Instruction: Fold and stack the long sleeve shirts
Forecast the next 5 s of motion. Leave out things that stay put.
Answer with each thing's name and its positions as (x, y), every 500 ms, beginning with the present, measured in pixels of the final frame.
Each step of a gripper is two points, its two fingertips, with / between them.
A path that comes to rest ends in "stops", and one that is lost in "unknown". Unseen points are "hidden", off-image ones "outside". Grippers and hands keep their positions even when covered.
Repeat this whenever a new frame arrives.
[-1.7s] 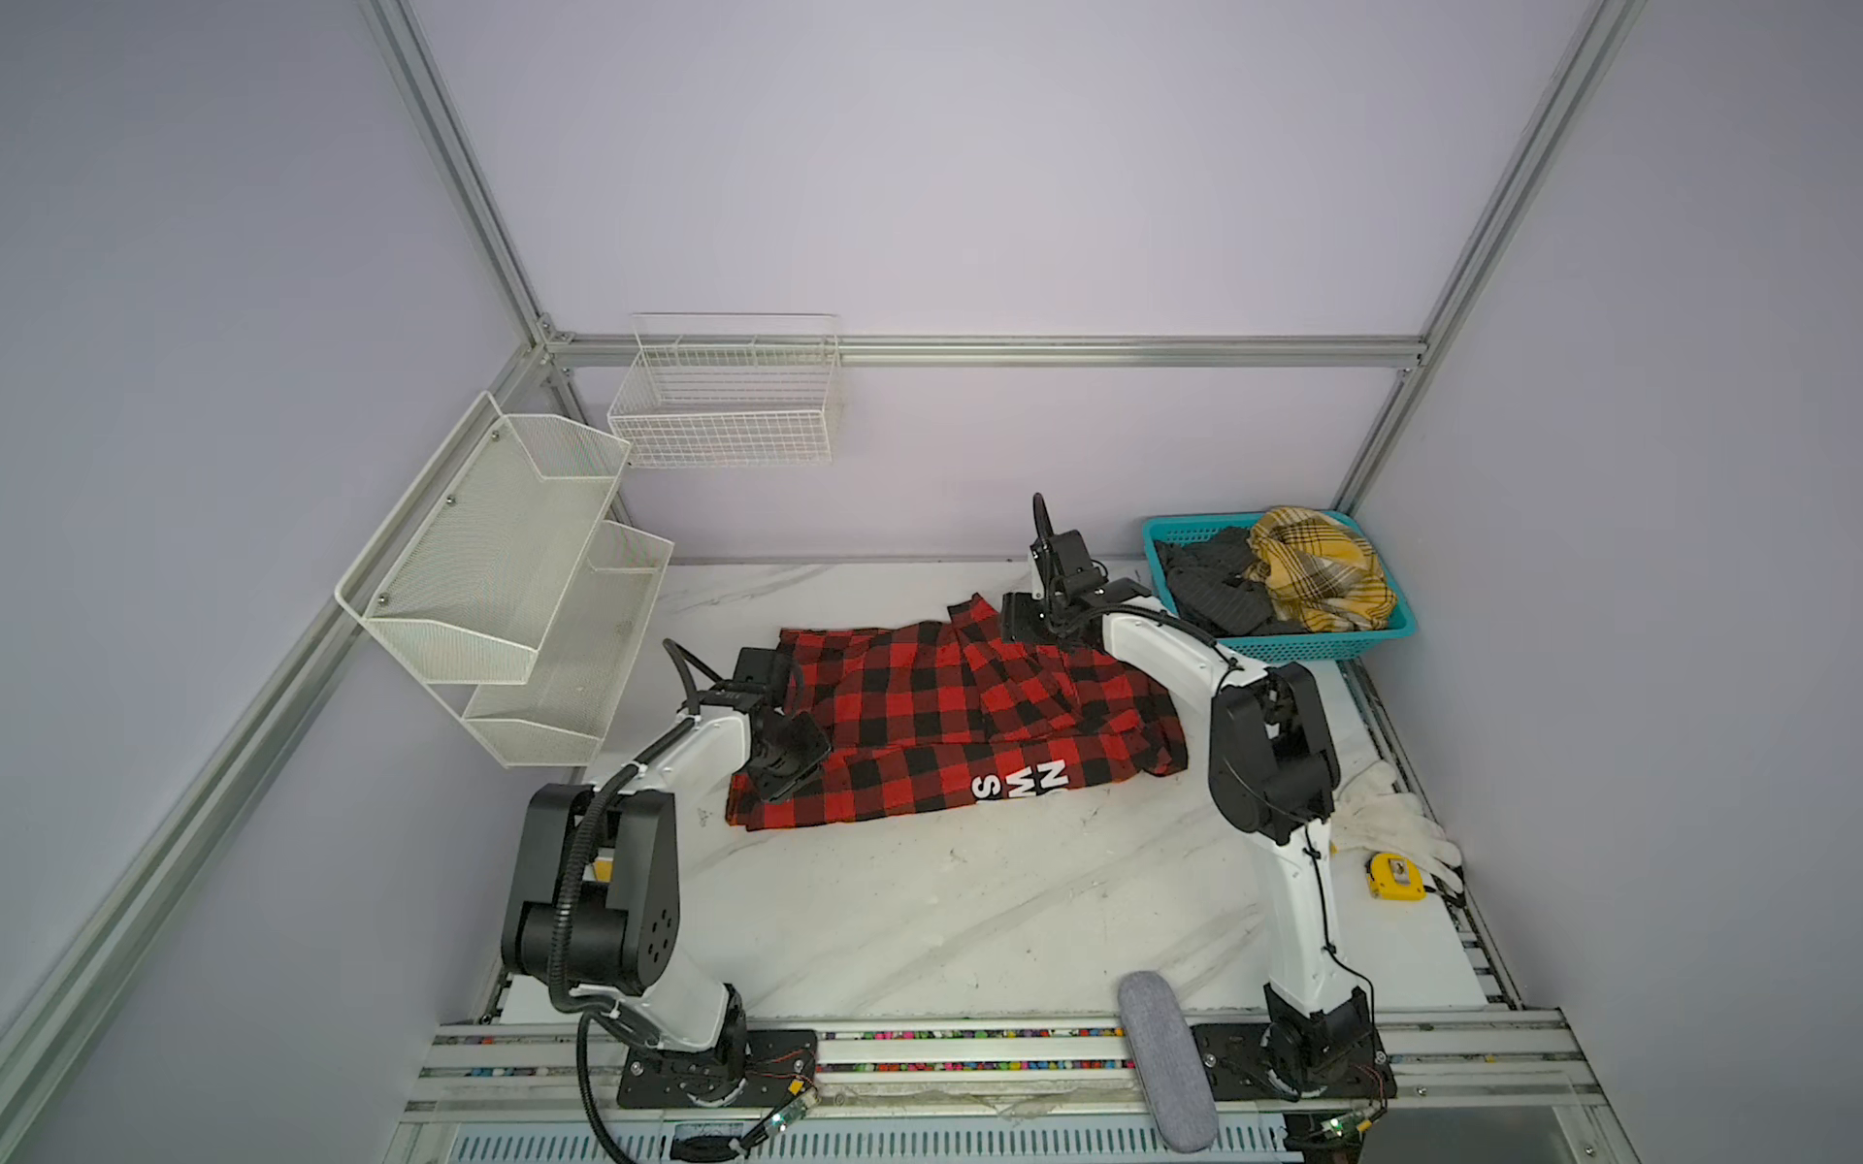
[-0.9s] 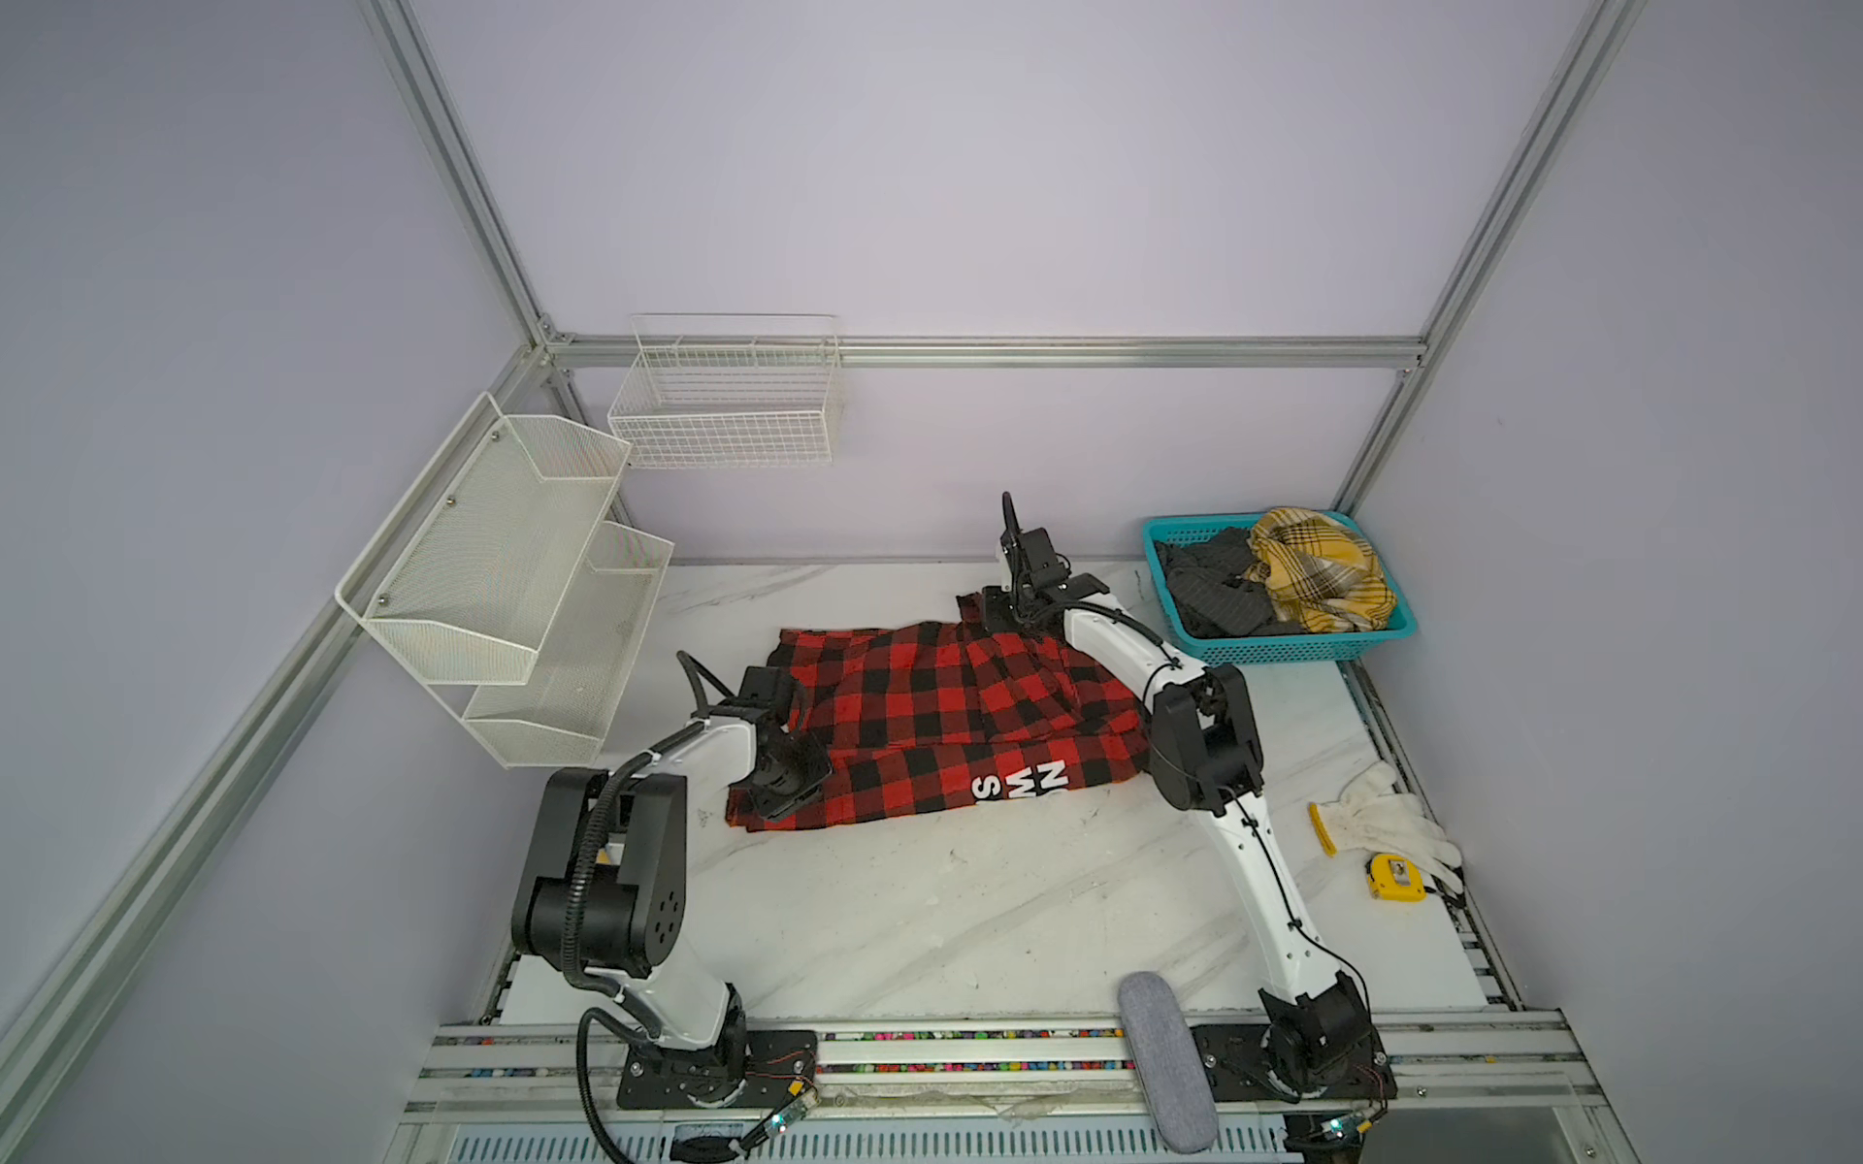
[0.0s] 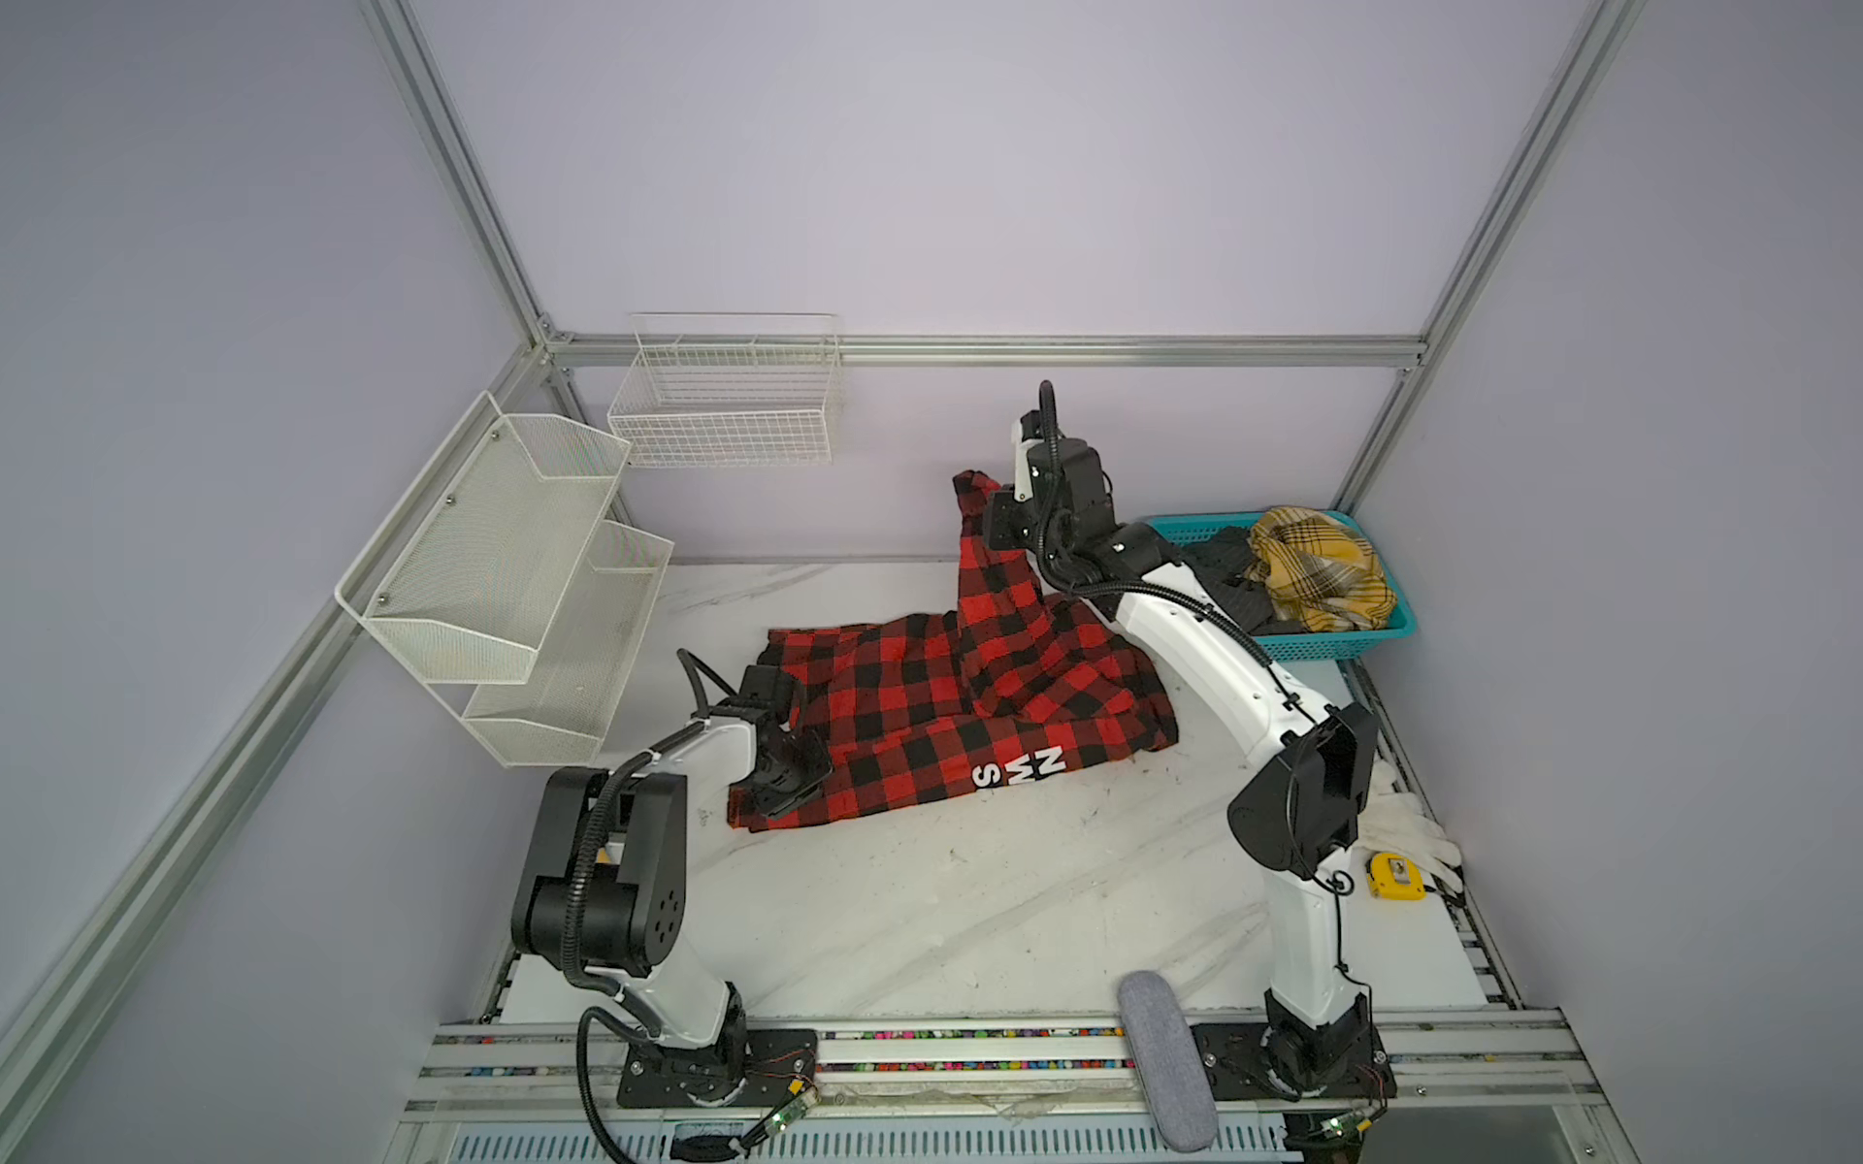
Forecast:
robot's left gripper: (820, 792)/(820, 792) (802, 774)/(833, 747) (834, 824)/(866, 781) (875, 847)/(907, 803) (889, 842)/(902, 820) (894, 804)/(895, 803) (857, 751)/(858, 751) (787, 731)/(788, 730) (770, 767)/(770, 767) (751, 809)/(778, 787) (810, 750)/(824, 742)
robot's right gripper: (992, 500)/(995, 500) (948, 629)/(952, 629) (896, 801)/(951, 790) (1022, 671)/(1066, 686) (1022, 703)/(1055, 712) (1031, 693)/(1077, 712) (1052, 681)/(1083, 712) (1068, 708)/(1075, 717) (1075, 721)/(1088, 737) (1083, 687)/(1105, 704) (1048, 690)/(1062, 693)

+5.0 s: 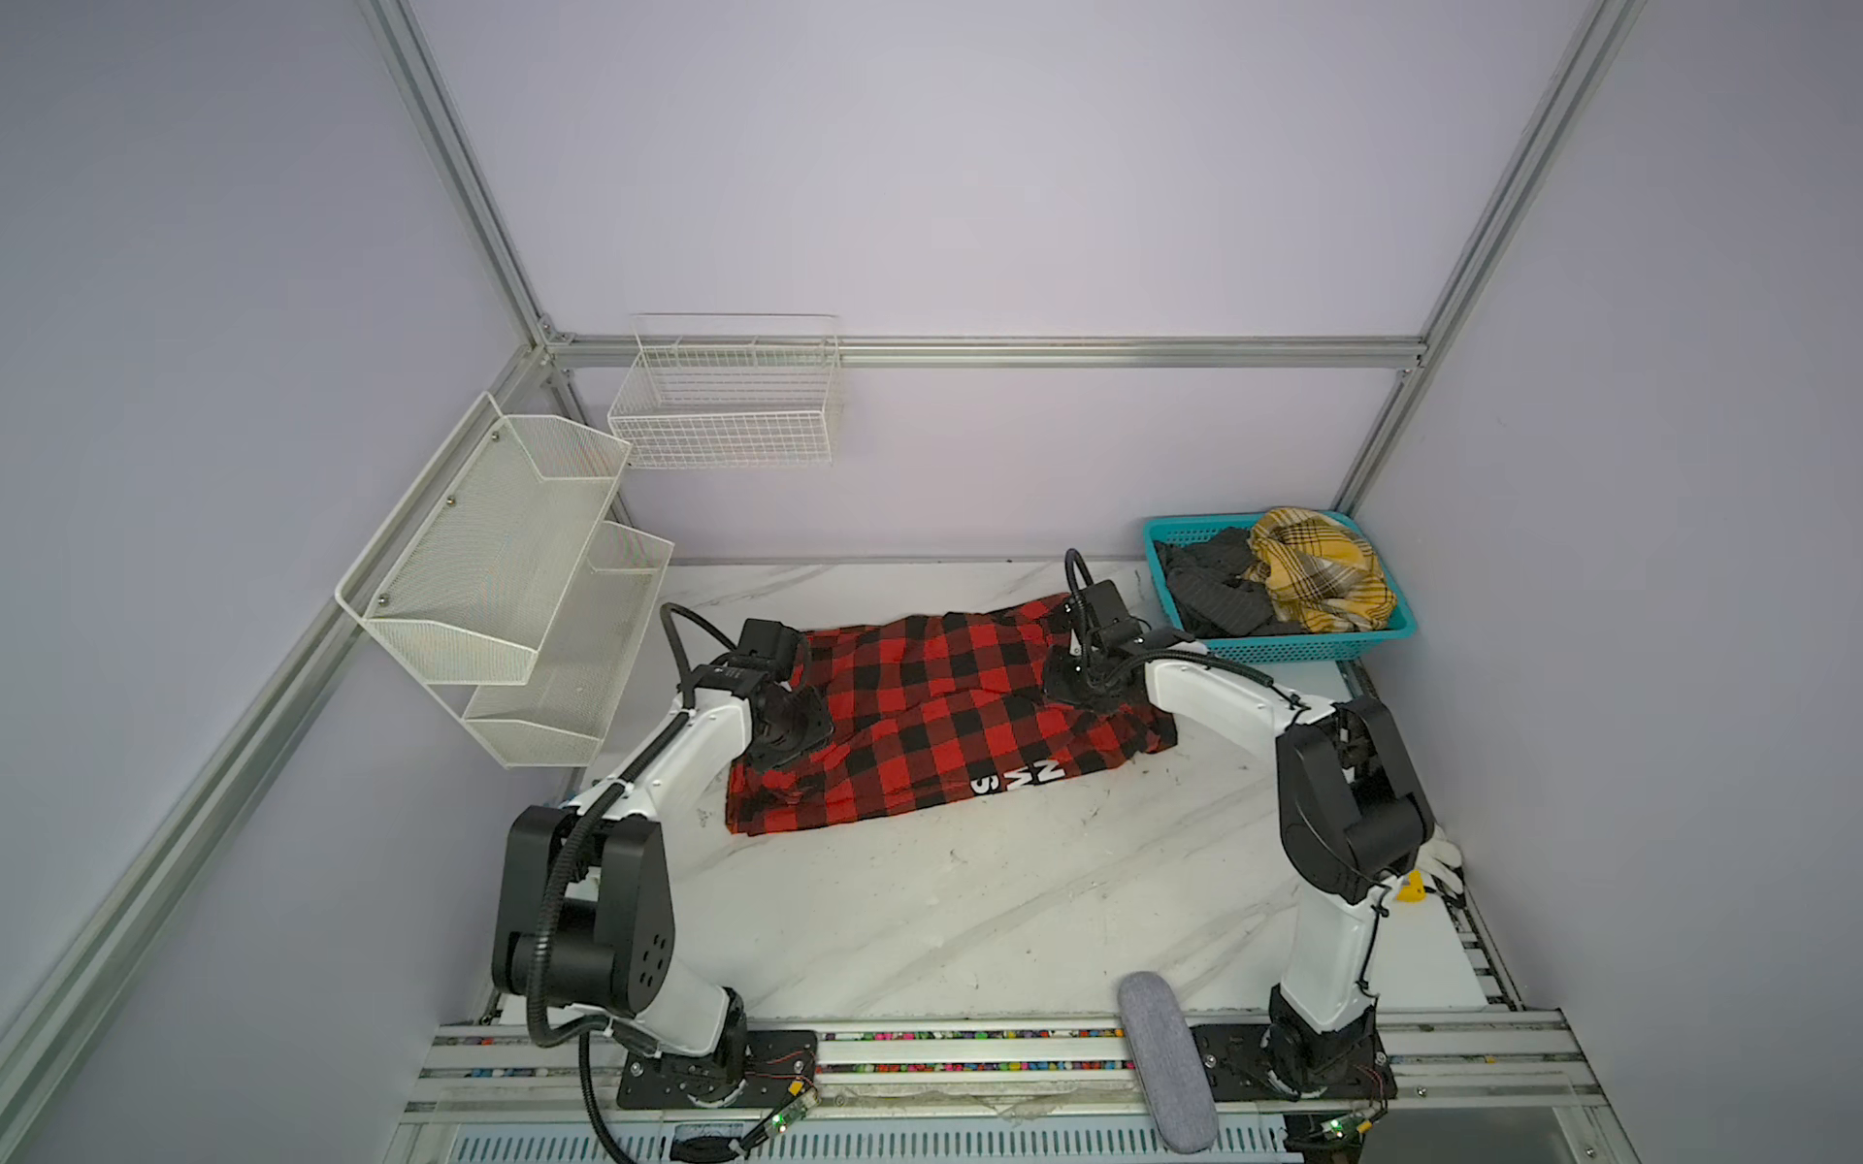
red and black plaid shirt: (943, 713) (941, 730) (943, 742) (943, 742) (943, 742) (943, 742) (943, 740) (943, 746) (943, 758) stops
robot's left gripper: (806, 748)/(822, 738) (817, 796)/(822, 793) (790, 789)/(819, 772) (763, 644)/(806, 624) (773, 648)/(810, 633) (795, 645)/(796, 645) (790, 624)/(790, 624) (776, 643)/(777, 642) (770, 728)/(770, 728) (760, 758)/(761, 757) (755, 741)/(756, 740)
robot's right gripper: (1048, 682)/(1062, 686) (1055, 762)/(1073, 764) (1057, 699)/(1096, 707) (1060, 621)/(1100, 630) (1061, 640)/(1101, 647) (1063, 621)/(1103, 630) (1070, 627)/(1084, 630) (1088, 611)/(1088, 611) (1095, 691)/(1095, 691) (1125, 689)/(1125, 689) (1119, 719)/(1119, 719)

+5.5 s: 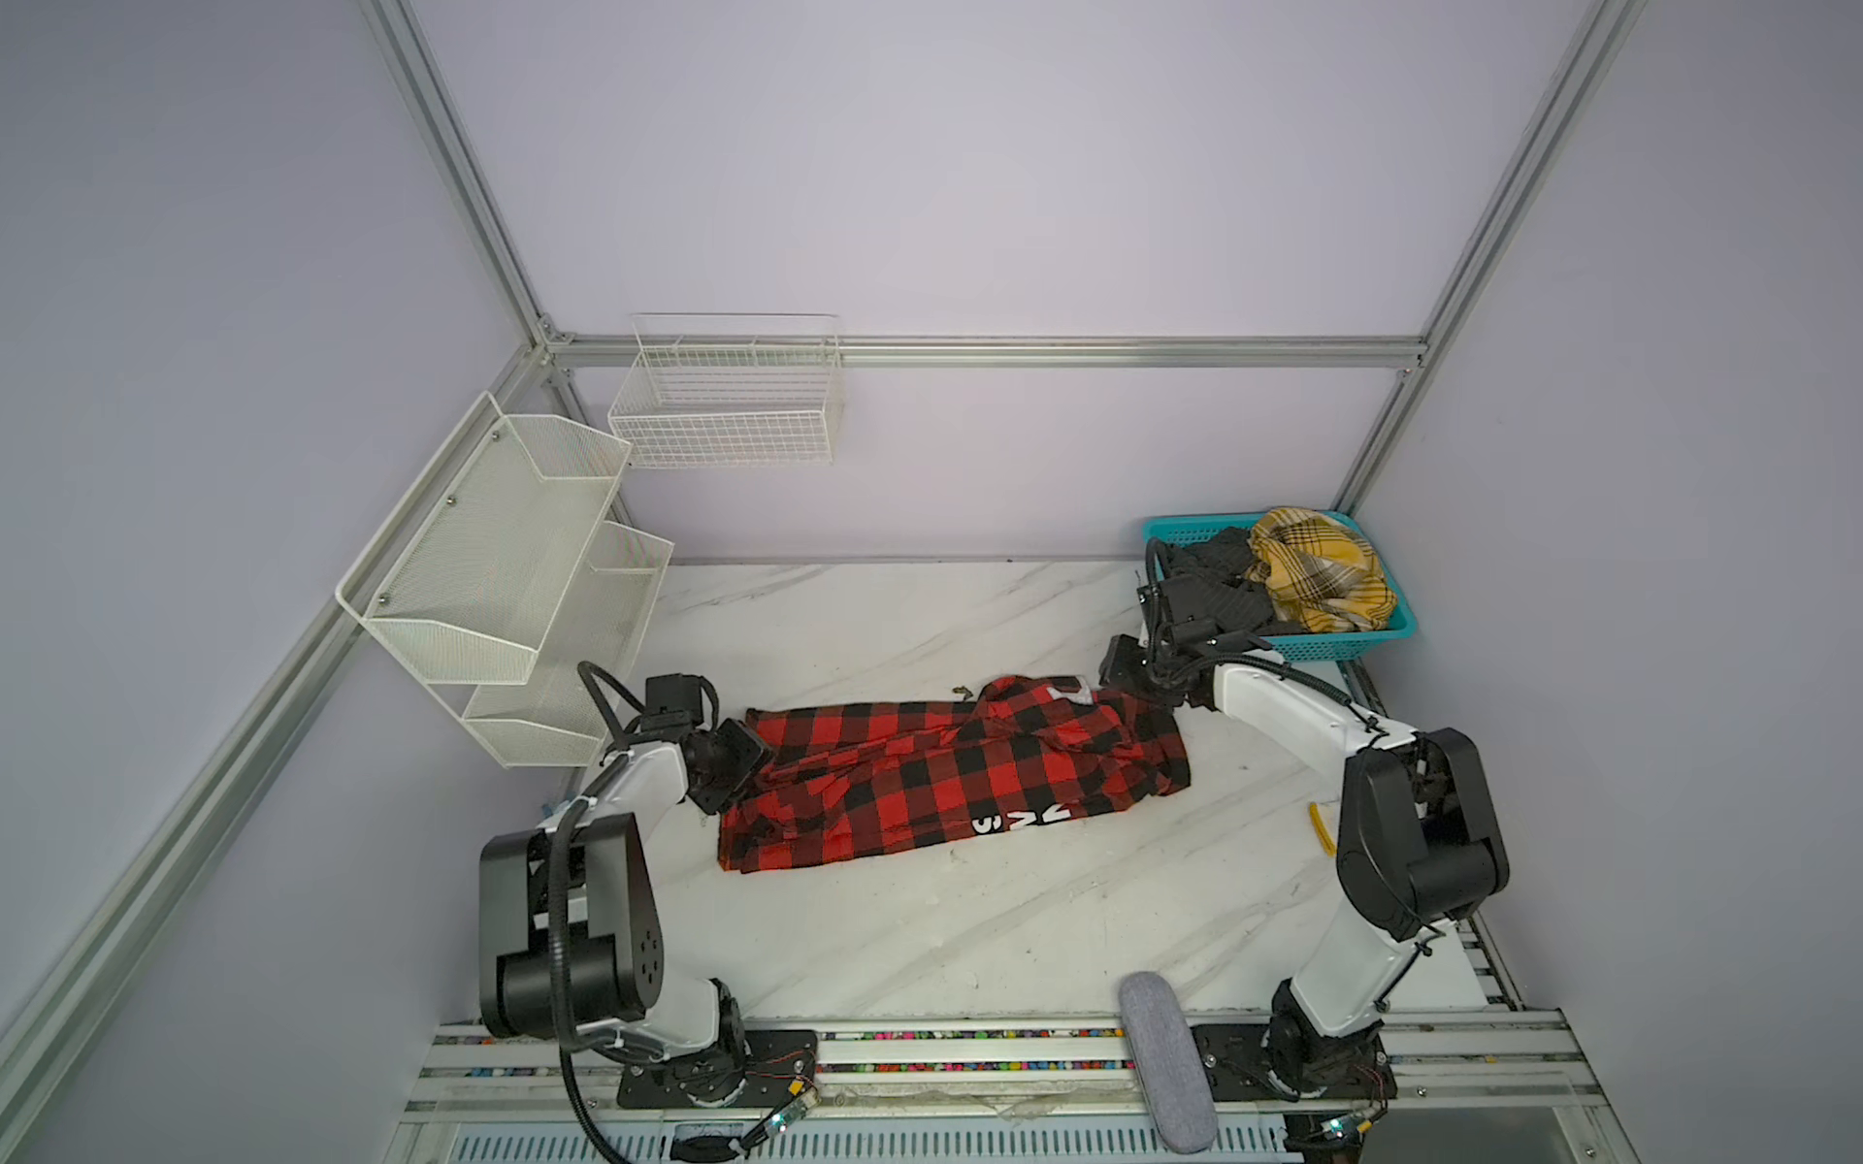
robot's left gripper: (745, 783)/(769, 752) (800, 741)/(813, 726) (802, 772)/(806, 767) stops
robot's right gripper: (1102, 669)/(1135, 680) (1023, 646)/(1056, 649) (1008, 674)/(1040, 674) (1010, 686)/(1011, 686) (1002, 643)/(1002, 643) (994, 721)/(994, 721) (1009, 607)/(1051, 615) (1026, 662)/(1061, 668) (1042, 639)/(1043, 639) (1048, 626)/(1049, 627) (1016, 601)/(1050, 605)

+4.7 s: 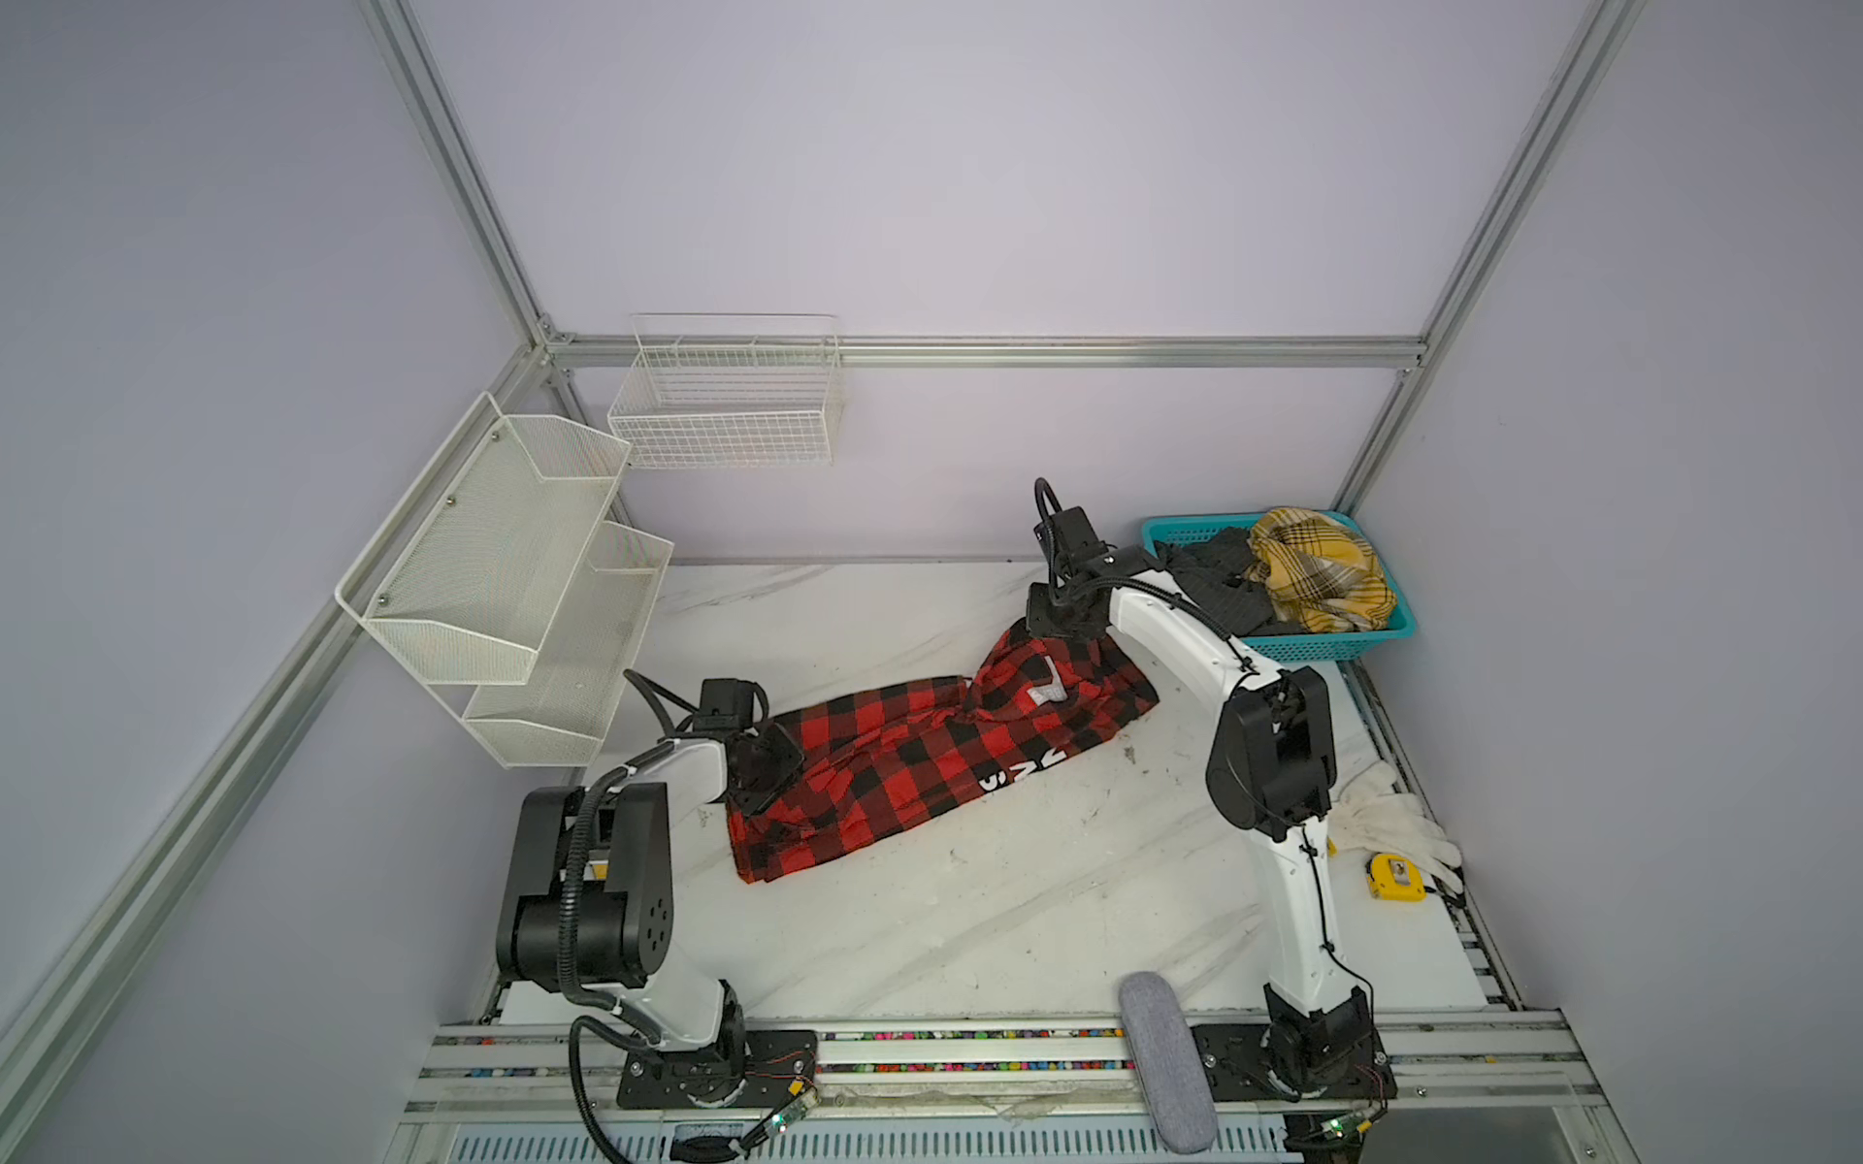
robot's left gripper: (795, 776)/(795, 775) (794, 776)/(795, 776) (791, 776)/(792, 775) (788, 776)/(788, 775) (788, 776)/(789, 775) (777, 794)/(796, 772) (836, 750)/(863, 726) (896, 699)/(921, 683) (928, 702)/(940, 695) (931, 672)/(931, 672) (836, 641)/(837, 641)
robot's right gripper: (1035, 623)/(1060, 625) (1018, 614)/(1050, 618) (1037, 619)/(1038, 619) (1058, 532)/(1059, 532) (999, 586)/(999, 586) (889, 715)/(921, 698) (950, 681)/(970, 678) (1038, 665)/(1048, 668) (1049, 668)/(1056, 670) (1056, 673)/(1063, 675) (1064, 691)/(1097, 698)

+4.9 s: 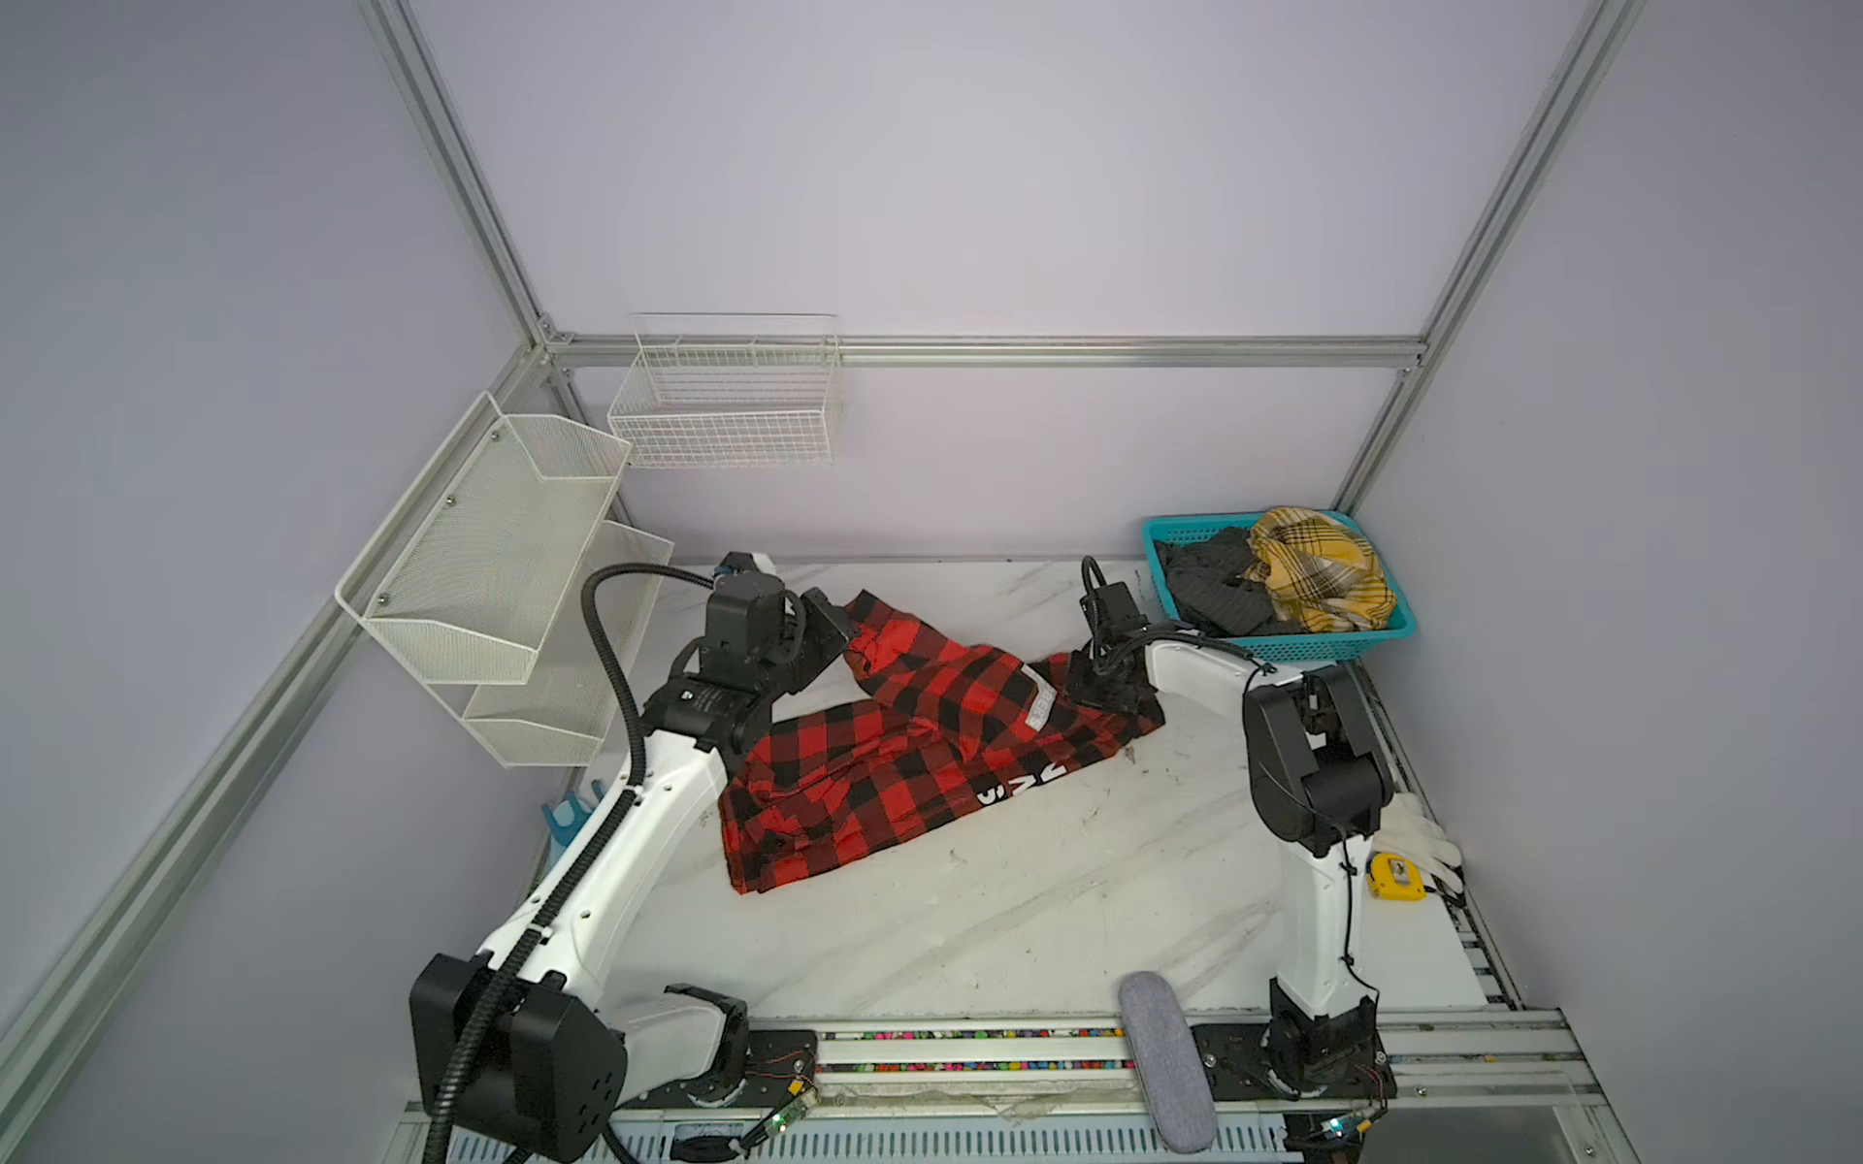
robot's left gripper: (846, 613)/(846, 613) (813, 658)/(813, 657) (777, 728)/(778, 727) (773, 732)/(773, 731) (771, 736)/(772, 735) (766, 740)/(766, 739) (741, 749)/(741, 748) (731, 769)/(732, 769) (712, 815)/(740, 764) (788, 765)/(792, 761) (802, 766)/(804, 764)
robot's right gripper: (1070, 694)/(1089, 699) (1035, 657)/(1070, 658) (1042, 697)/(1092, 696) (1080, 680)/(1113, 684) (1083, 692)/(1105, 695) (1090, 681)/(1090, 681) (1074, 647)/(1074, 647) (1054, 657)/(1054, 657) (1037, 651)/(1073, 652) (1047, 731)/(1069, 733) (1034, 693)/(1049, 696)

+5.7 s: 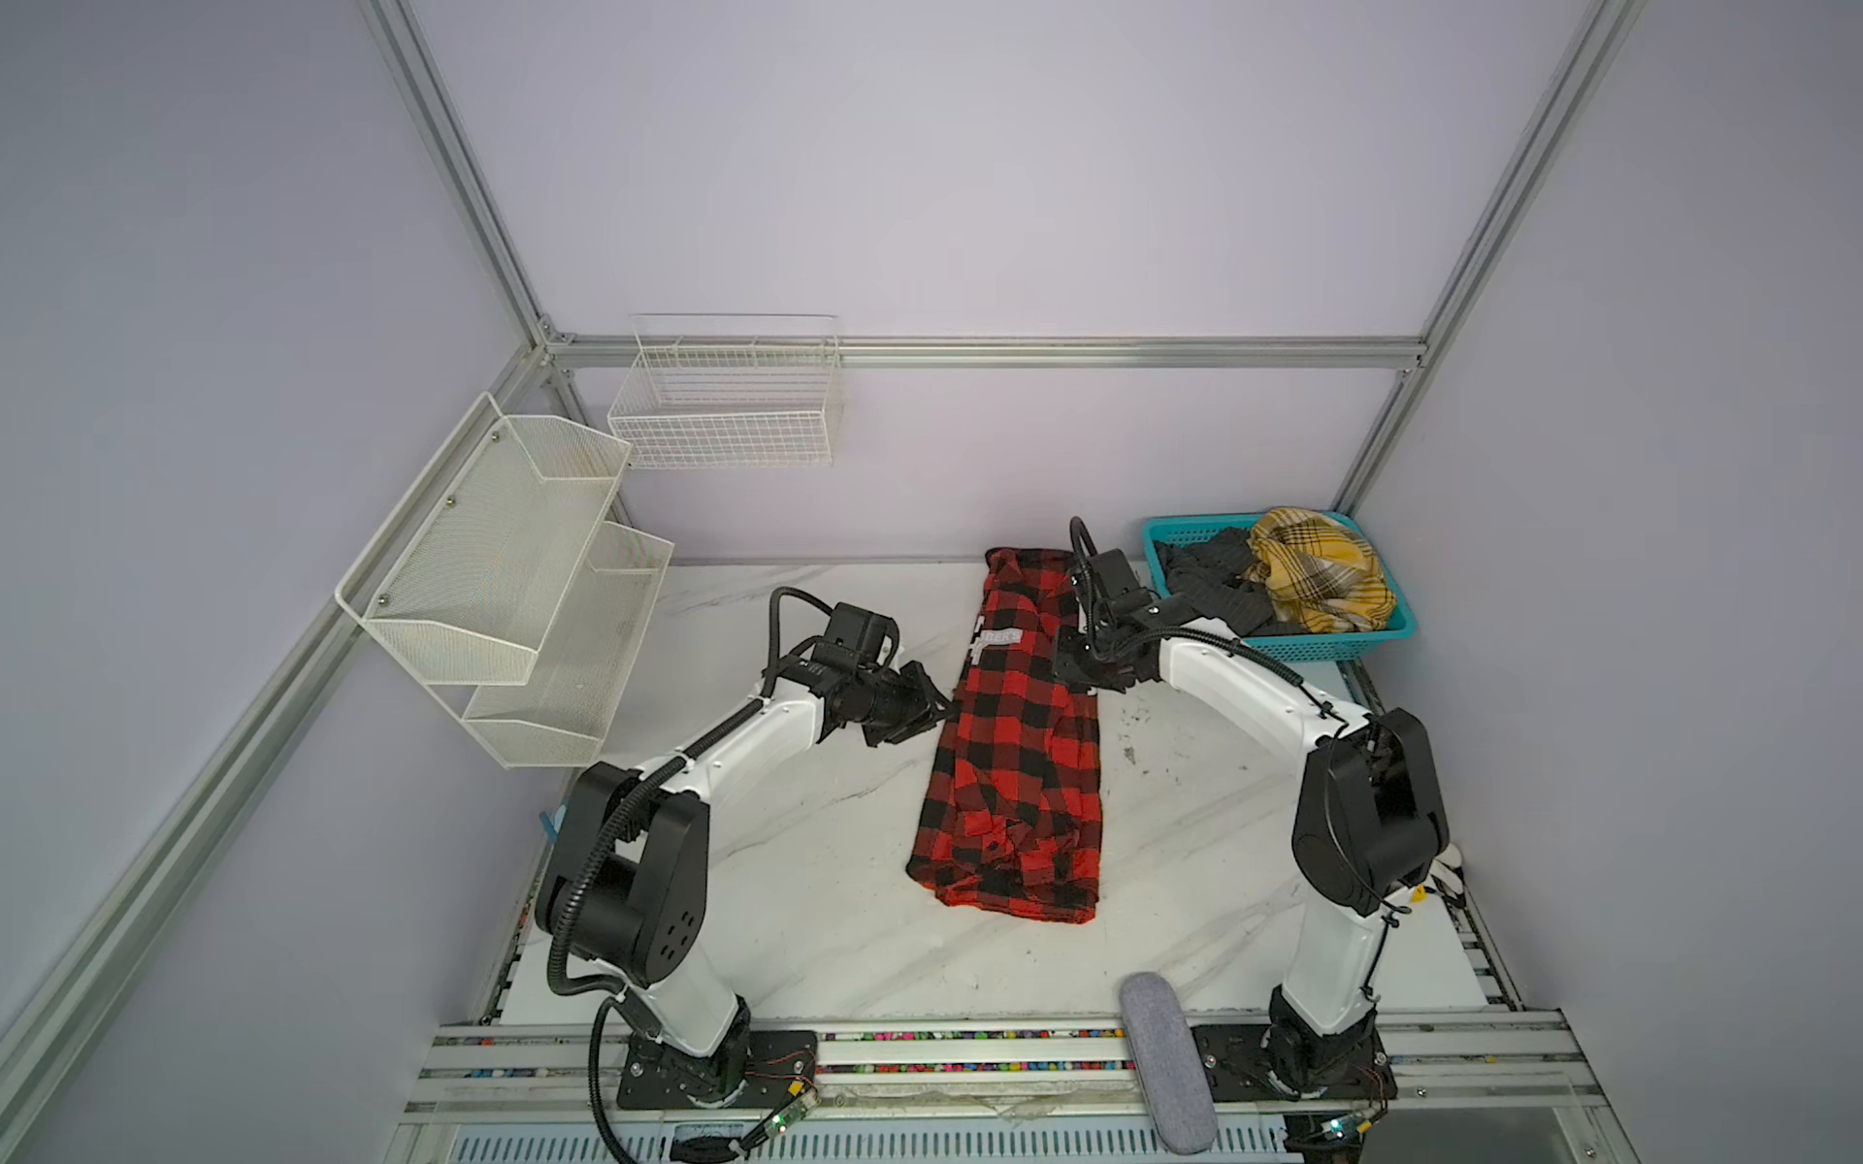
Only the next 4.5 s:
robot's left gripper: (939, 722)/(956, 711) (972, 766)/(981, 762) (944, 773)/(963, 764) (896, 752)/(922, 738) (889, 809)/(911, 798) (937, 828)/(957, 819) (906, 815)/(946, 793) (881, 850)/(915, 823) (899, 851)/(932, 821) (897, 861)/(933, 829)
robot's right gripper: (1055, 666)/(1079, 669) (1048, 718)/(1065, 721) (1015, 684)/(1036, 686) (1030, 717)/(1064, 720) (1005, 763)/(1032, 766) (1021, 776)/(1048, 779) (1070, 761)/(1107, 769) (1082, 787)/(1115, 796) (1084, 794)/(1114, 803) (1096, 808)/(1125, 818)

